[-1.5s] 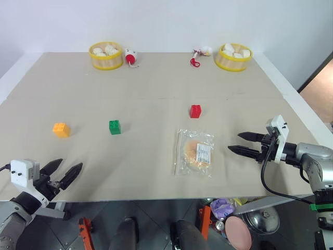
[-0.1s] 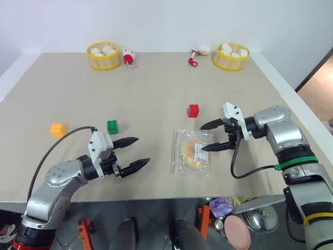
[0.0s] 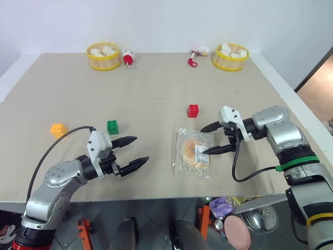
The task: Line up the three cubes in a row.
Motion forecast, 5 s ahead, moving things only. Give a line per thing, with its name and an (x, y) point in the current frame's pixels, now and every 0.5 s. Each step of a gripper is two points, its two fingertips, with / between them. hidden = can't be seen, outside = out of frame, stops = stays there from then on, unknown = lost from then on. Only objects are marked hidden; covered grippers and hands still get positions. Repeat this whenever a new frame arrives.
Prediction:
bun in clear plastic bag: (193, 152) (192, 148) (191, 144) (198, 139) (251, 104) (255, 106) (252, 105) stops
red cube: (193, 111) (191, 111) (189, 112) (192, 111) (189, 110) (189, 110) (187, 110) stops
green cube: (112, 127) (112, 128) (111, 128) (114, 128) (109, 129) (108, 129) (107, 129) (106, 129) (106, 129) (107, 128) hidden
yellow cube: (59, 131) (59, 131) (59, 132) (62, 131) (55, 133) (54, 134) stops
left gripper: (137, 137)/(149, 157) (134, 135)/(148, 153) (132, 132)/(146, 149) (139, 132)/(153, 150) (151, 127)/(163, 143) (153, 127)/(166, 142) (152, 127)/(164, 142) (147, 126)/(160, 141) (137, 128)/(152, 142) (130, 127)/(146, 141) (130, 122)/(147, 134)
right gripper: (200, 131)/(202, 153) (197, 137)/(197, 149) (195, 144)/(193, 146) (204, 140)/(202, 142) (254, 106)/(253, 108) (263, 106)/(257, 111) (264, 92)/(251, 98) (245, 85)/(230, 90) (217, 108)/(202, 115) (196, 119)/(182, 128) (189, 111)/(175, 120)

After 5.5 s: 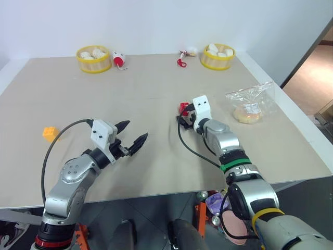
red cube: (184, 109) (183, 107) (181, 104) (174, 121) (173, 142) (174, 146) stops
left gripper: (130, 121)/(148, 133) (128, 125)/(146, 137) (126, 129)/(143, 143) (124, 138)/(138, 155) (123, 141)/(136, 160) (121, 143)/(134, 161) (119, 141)/(133, 160) (113, 144)/(128, 159) (105, 140)/(122, 150) (97, 137)/(116, 140) (94, 135)/(116, 134)
right gripper: (187, 108)/(177, 117) (187, 105)/(178, 111) (186, 104)/(177, 108) (178, 119)/(172, 128) (176, 137)/(173, 149) (176, 140)/(174, 154) (176, 137)/(177, 158) (186, 132)/(190, 152) (178, 118)/(180, 139) (170, 104)/(170, 126) (165, 98)/(164, 120)

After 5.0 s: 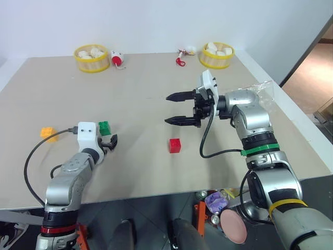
green cube: (104, 128) (106, 127) (107, 124) (112, 108) (125, 131) (136, 143) (144, 144) (146, 144) (146, 147) stops
left gripper: (94, 135)/(116, 134) (96, 131)/(116, 131) (103, 127)/(111, 128) (107, 111)/(118, 115) (121, 131)/(129, 138) (133, 141)/(139, 151) (140, 141)/(144, 152) (143, 141)/(146, 152) (144, 144)/(146, 155) stops
right gripper: (165, 98)/(164, 120) (165, 97)/(164, 119) (166, 96)/(164, 119) (170, 110)/(172, 133) (181, 111)/(184, 134) (188, 113)/(190, 135) (191, 117)/(191, 139) (191, 116)/(190, 138) (190, 116)/(189, 137) (189, 115)/(188, 137) (189, 114)/(188, 135)

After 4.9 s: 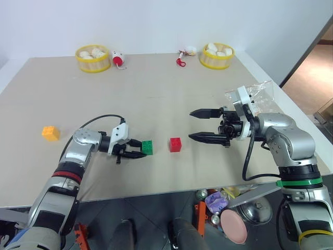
yellow cube: (50, 133) (50, 134) (49, 134) (48, 134) (48, 134) (49, 134) (54, 131) (60, 127) (83, 119) (112, 149) (124, 151)
left gripper: (145, 145)/(147, 155) (145, 138)/(147, 158) (118, 137)/(129, 152) (91, 136)/(111, 145) (58, 138)/(81, 138) (45, 143)/(67, 141) (49, 138)/(67, 137) (56, 131)/(70, 131) (79, 122)/(89, 123) (109, 149)/(117, 157) (121, 149)/(126, 159)
right gripper: (189, 114)/(188, 135) (189, 111)/(188, 133) (173, 102)/(169, 123) (156, 93)/(150, 114) (148, 98)/(144, 121) (148, 98)/(143, 121) (149, 98)/(144, 121) (150, 98)/(145, 120) (152, 99)/(147, 122) (176, 120)/(180, 145) (179, 126)/(180, 150)

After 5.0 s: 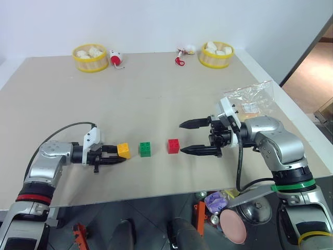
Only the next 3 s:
yellow cube: (124, 151) (120, 153) (117, 150) (117, 151) (115, 151) (116, 151) (119, 151)
left gripper: (121, 149)/(126, 159) (117, 151)/(122, 160) (114, 147)/(119, 158) (114, 146)/(119, 160) (94, 149)/(97, 168) (71, 145)/(85, 156) (62, 145)/(84, 148)
right gripper: (179, 126)/(180, 150) (180, 126)/(180, 149) (180, 125)/(180, 149) (180, 123)/(181, 147) (180, 118)/(181, 141) (191, 102)/(182, 116) (207, 101)/(190, 103)

